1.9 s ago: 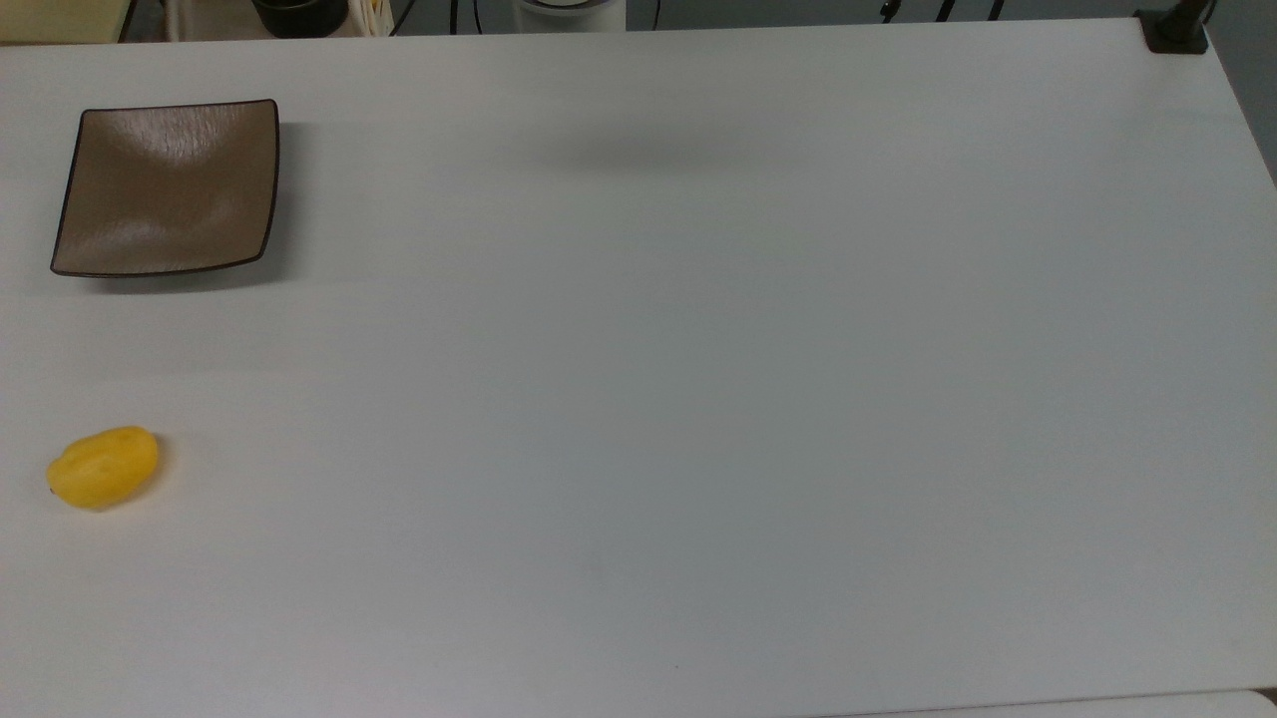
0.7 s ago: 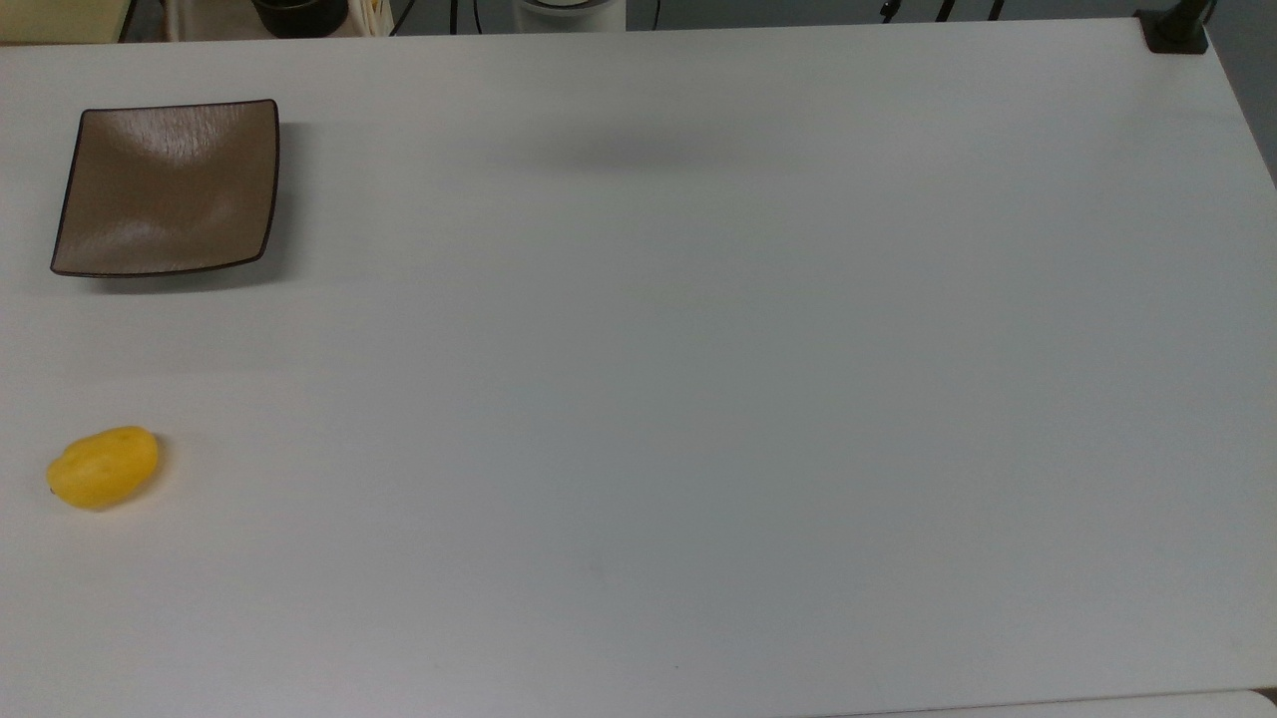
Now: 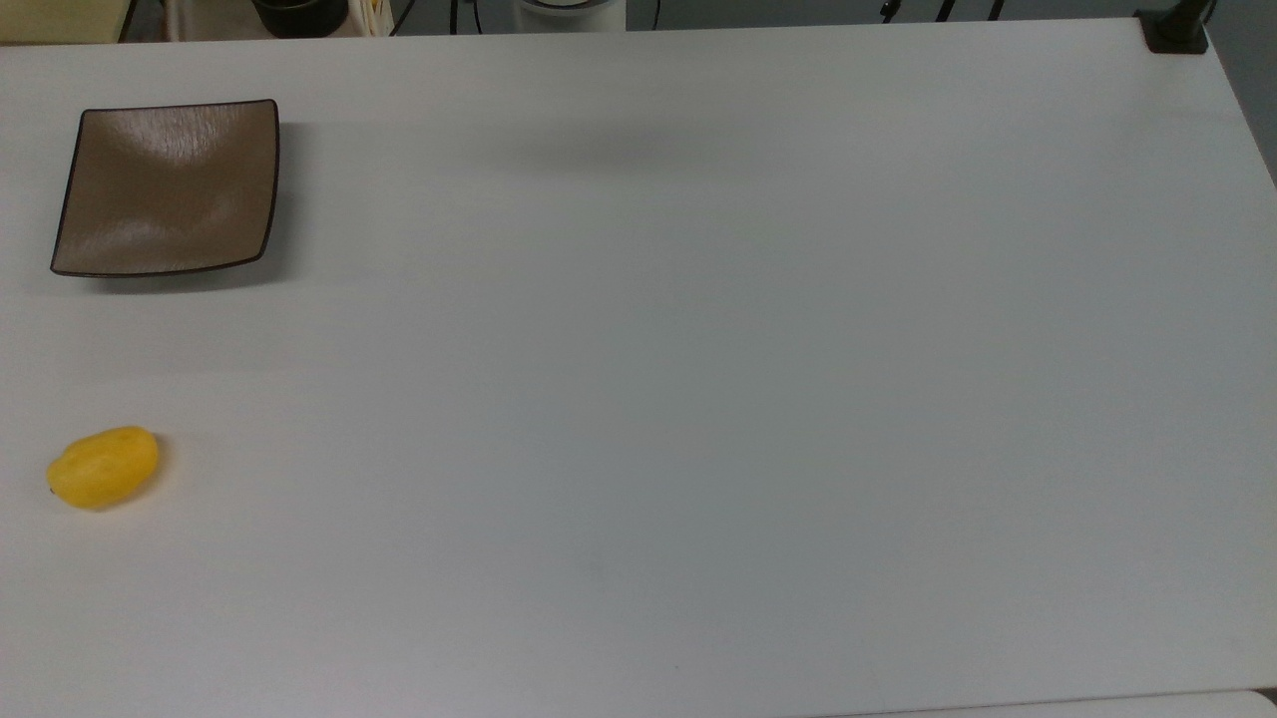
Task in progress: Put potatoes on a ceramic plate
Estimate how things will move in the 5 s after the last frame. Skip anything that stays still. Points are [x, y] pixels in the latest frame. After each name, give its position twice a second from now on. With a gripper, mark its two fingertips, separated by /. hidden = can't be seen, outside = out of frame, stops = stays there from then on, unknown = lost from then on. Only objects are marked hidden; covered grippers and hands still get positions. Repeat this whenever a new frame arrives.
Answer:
yellow potato: [104, 467] [104, 467] [104, 467] [104, 467] [104, 467] [104, 467] [104, 467] [103, 466] [100, 463] [98, 461] [77, 445]
gripper: outside outside/[305, 24] [99, 96]/[159, 157] [28, 218]/[52, 287] [36, 313]/[45, 383] [64, 368]/[75, 437] [62, 393]/[71, 461] [78, 406]/[90, 473] [85, 418]/[104, 484] [85, 439]/[102, 482] [80, 439]/[99, 482]

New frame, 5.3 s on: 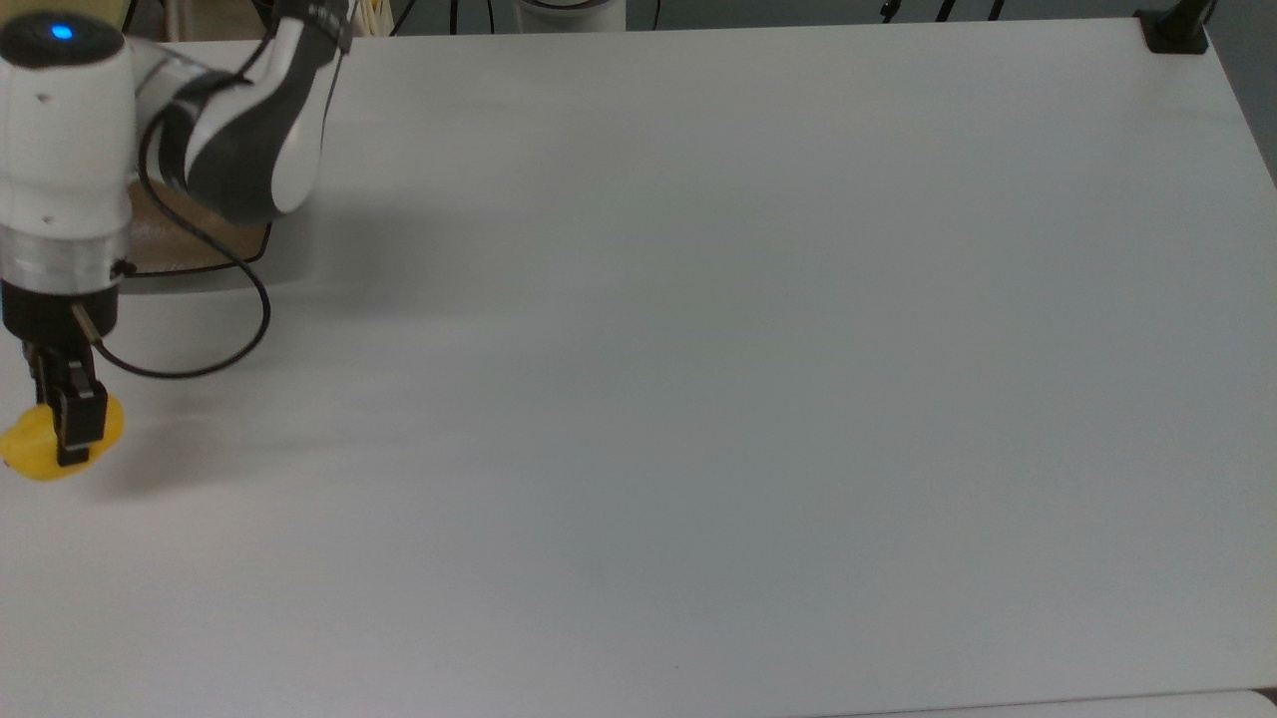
yellow potato: [62, 435] [133, 278] [238, 134] [217, 67] [153, 88] [156, 165] [166, 187] stops
gripper: [50, 413]/[69, 458] [89, 262]/[123, 304] [225, 114]/[291, 134] [188, 69]/[261, 66] [122, 85]/[190, 82] [125, 178]/[186, 178] [133, 187]/[207, 186] [125, 150]/[221, 160] outside outside [508, 56]/[617, 44]

